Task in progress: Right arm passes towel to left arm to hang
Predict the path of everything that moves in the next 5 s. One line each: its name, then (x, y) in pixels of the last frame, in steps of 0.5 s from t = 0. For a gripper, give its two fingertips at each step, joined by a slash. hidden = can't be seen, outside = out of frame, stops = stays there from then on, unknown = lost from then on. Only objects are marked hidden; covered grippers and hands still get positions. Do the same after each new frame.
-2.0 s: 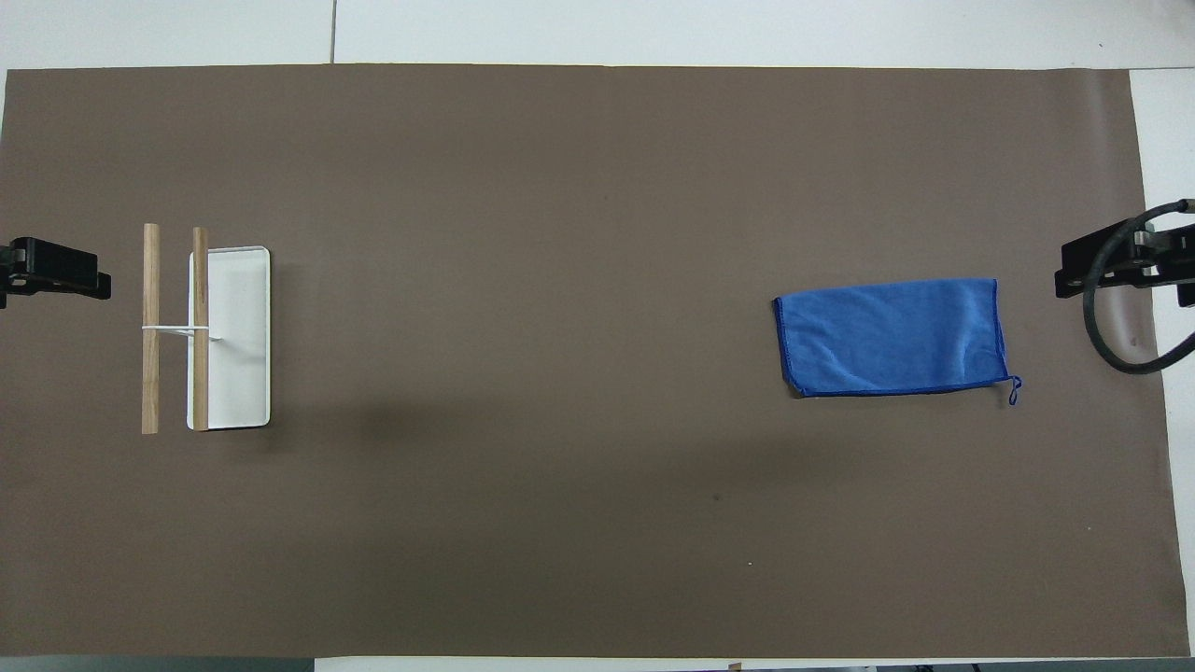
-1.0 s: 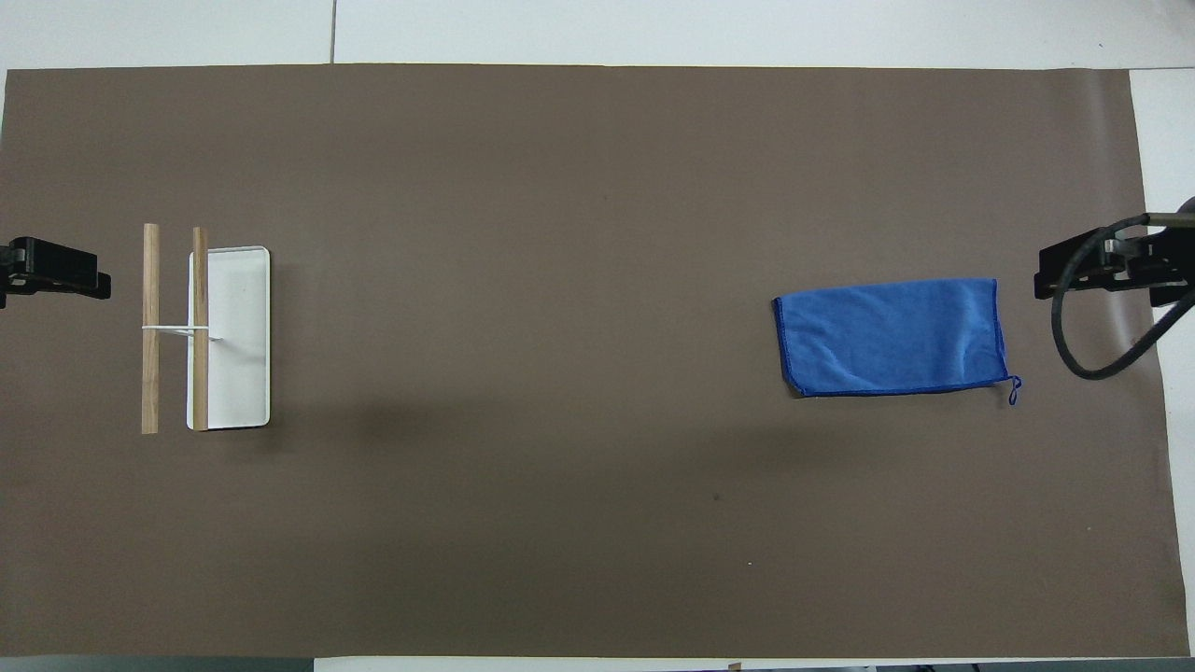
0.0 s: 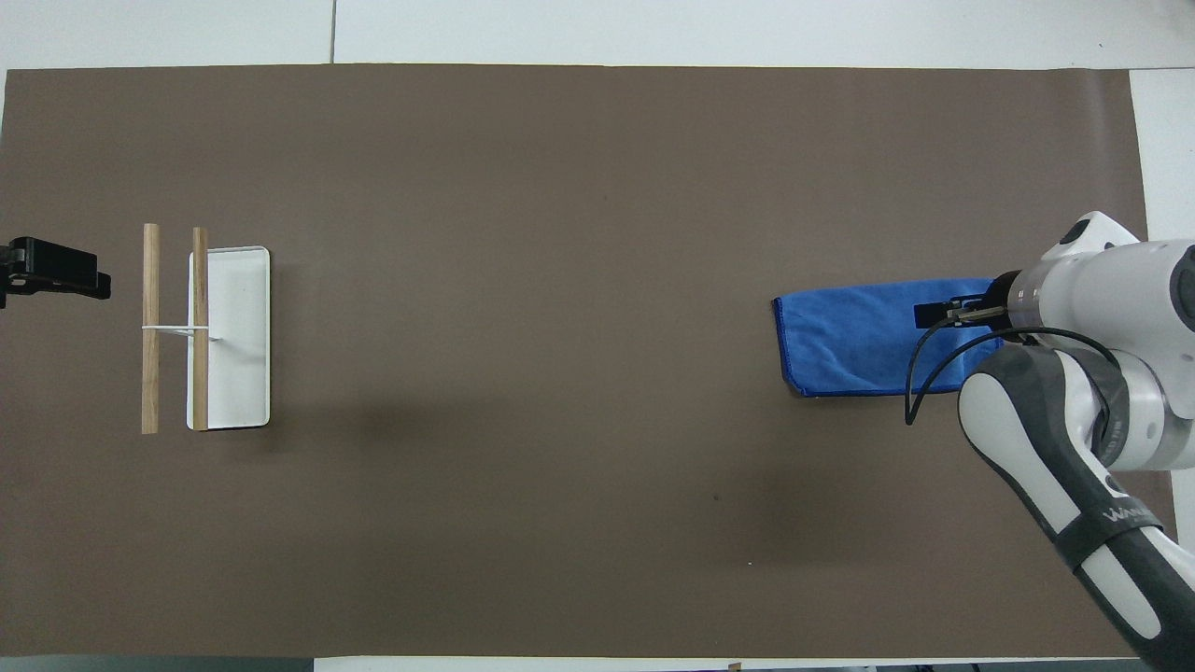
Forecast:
blue towel: (891, 338) (891, 338) (895, 336) (893, 334) (886, 288) (811, 248) (693, 226) (558, 220) (465, 221) (429, 231) (429, 231)
robot's left gripper: (99, 287)/(1, 297) (99, 287)/(1, 297) (99, 287)/(1, 297) (99, 287)/(1, 297) (99, 287)/(1, 297) (99, 287)/(1, 297) (99, 287)/(1, 297) (100, 288)/(1, 299) (183, 283)/(93, 299) (335, 216)/(290, 292) (383, 188)/(378, 280)
robot's right gripper: (993, 306)/(921, 314) (961, 319)/(896, 331) (953, 333)/(909, 343) (932, 333)/(927, 334) (926, 286)/(920, 287) (824, 244)/(818, 242) (710, 204)/(706, 200) (580, 192)/(577, 185) (483, 191)/(482, 183) (456, 200)/(455, 192) (456, 200)/(455, 192)

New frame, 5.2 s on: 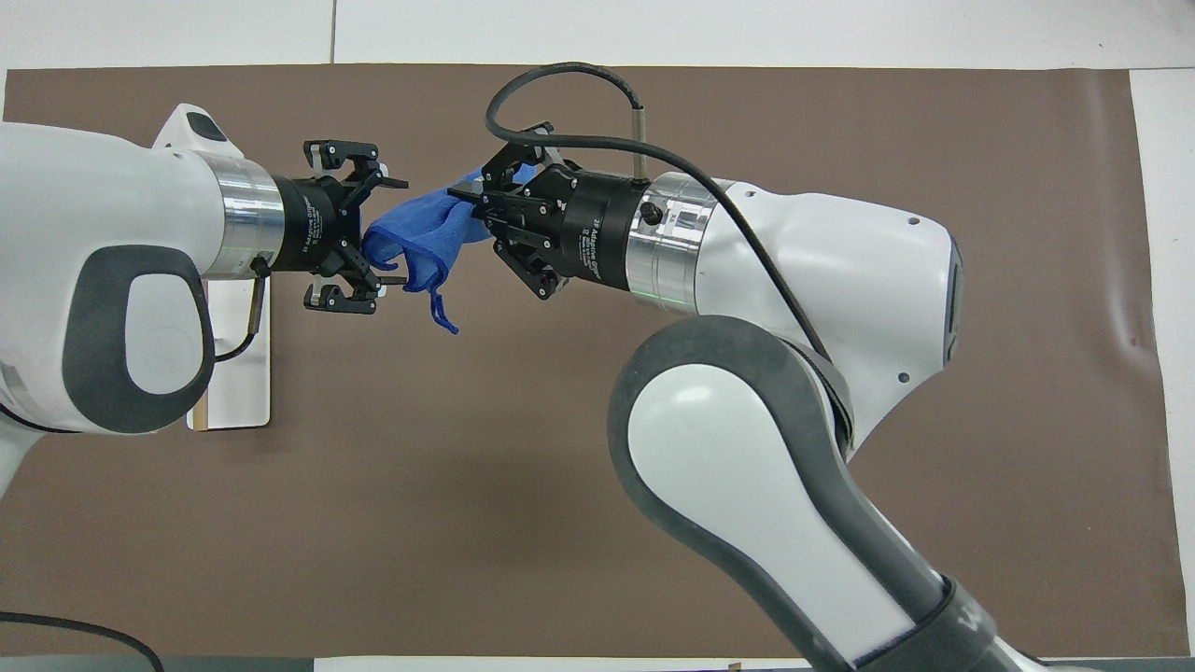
blue towel: (429, 231) (431, 228) (426, 224) (378, 215) (318, 216) (248, 234) (188, 251) (164, 271) (171, 279) (174, 287) (181, 291)
robot's left gripper: (398, 184)/(397, 273) (404, 199)/(406, 235) (384, 199)/(385, 203) (345, 175)/(345, 179) (277, 167)/(277, 171) (160, 177)/(160, 181) (66, 212)/(67, 215) (33, 258)/(34, 262) (64, 298)/(65, 301) (60, 316)/(59, 319) (51, 295)/(41, 338)
robot's right gripper: (456, 200)/(455, 192) (458, 203)/(457, 195) (459, 206)/(458, 198) (543, 207)/(520, 143) (751, 200)/(688, 155) (923, 230)/(840, 215) (1100, 271)/(997, 261) (1158, 294)/(1051, 283) stops

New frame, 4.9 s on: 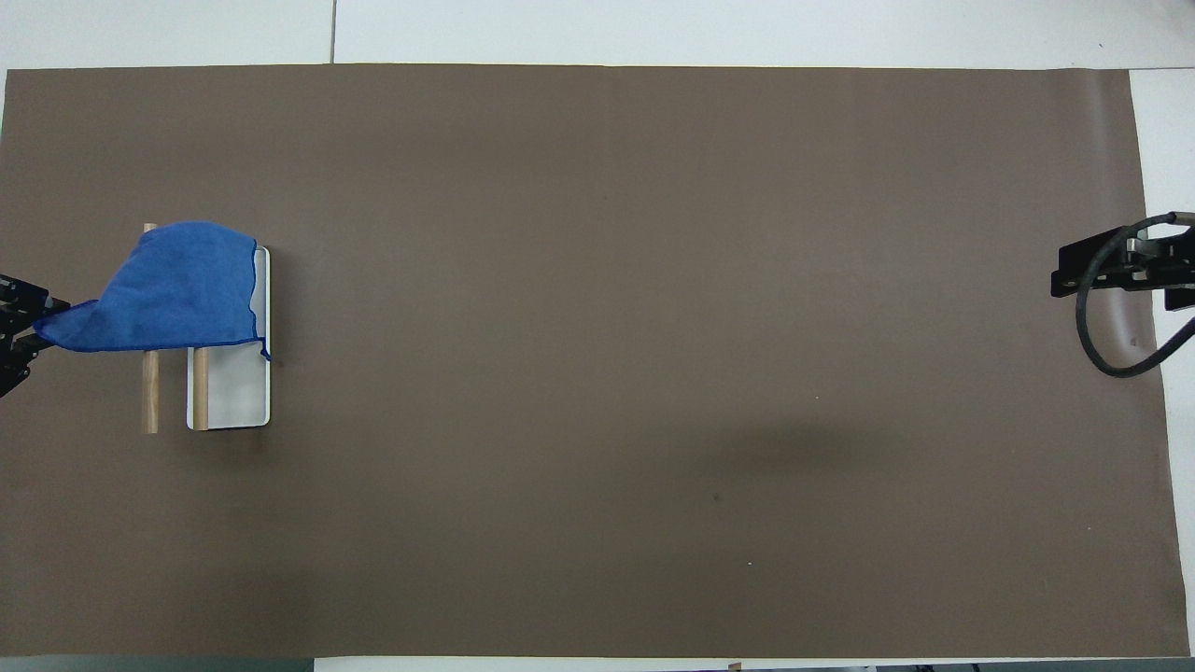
robot's left gripper: (55, 308)/(50, 332) (32, 252)/outside (120, 249)/(42, 291) (146, 256)/(56, 280) (118, 280)/(19, 296) (72, 312)/outside stops

